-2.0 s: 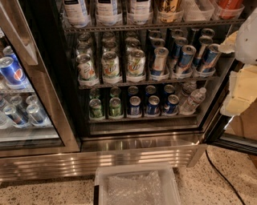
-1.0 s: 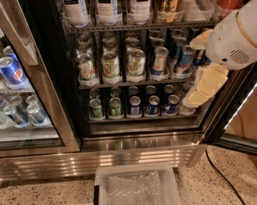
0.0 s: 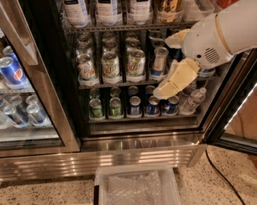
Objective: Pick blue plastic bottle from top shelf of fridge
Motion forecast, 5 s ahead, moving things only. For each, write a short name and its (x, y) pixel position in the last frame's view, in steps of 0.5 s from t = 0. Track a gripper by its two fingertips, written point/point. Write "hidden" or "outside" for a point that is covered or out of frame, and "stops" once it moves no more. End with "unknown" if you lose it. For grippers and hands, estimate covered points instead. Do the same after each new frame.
robot gripper with yellow fingers: (154, 94)/(166, 41) (139, 95)/(156, 42) (118, 92)/(142, 40) (105, 89)/(135, 37) (106, 86)/(140, 33) (92, 85)/(124, 31) (82, 80)/(118, 24) (84, 76)/(127, 18) (90, 70)/(140, 17) (94, 59)/(148, 10) (91, 57)/(148, 9)

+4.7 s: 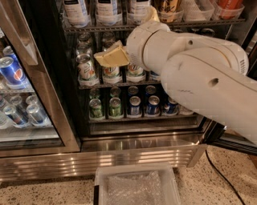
robot gripper with yellow fingers: (95, 56)/(151, 7) (89, 57)/(146, 9) (92, 51)/(141, 13) (100, 41)/(136, 16) (96, 36)/(128, 16) (86, 31)/(119, 12) (76, 25)/(112, 5) (75, 20)/(112, 0) (75, 15)/(112, 0) (75, 11)/(114, 0) (78, 8)/(116, 0)

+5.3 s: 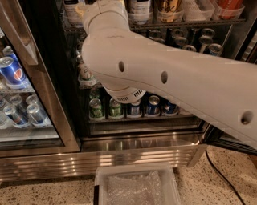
robot gripper with yellow fingers: (78, 7)/(118, 0) (77, 5)/(117, 0) (76, 0)/(115, 0) (79, 0)/(117, 0) (82, 0)/(118, 0) (86, 0)/(116, 0) (89, 0)/(115, 0) stops

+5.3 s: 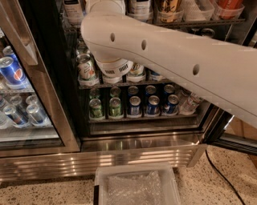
clear plastic bottle with blue and white label: hidden hidden hidden hidden hidden (106, 2) (106, 1) (106, 0) (105, 0) (100, 2) (97, 4)
robot gripper with yellow fingers: (89, 0)/(113, 0) outside outside outside outside outside outside outside outside (84, 0)/(102, 0) (79, 0)/(93, 0)

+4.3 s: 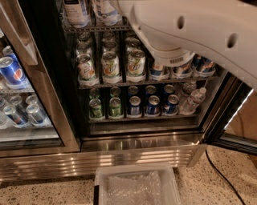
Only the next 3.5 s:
clear plastic bottle with blue and white label: (101, 1) (98, 3) (97, 8) (98, 14) (99, 25) (104, 37) (108, 47) (111, 53)
robot gripper with yellow fingers: (86, 0)/(104, 0) (80, 0)/(96, 0) (78, 3)/(91, 0) (77, 11)/(88, 1) (78, 24)/(89, 11) (83, 40)/(94, 26) (88, 52)/(98, 37) (90, 58)/(101, 43)

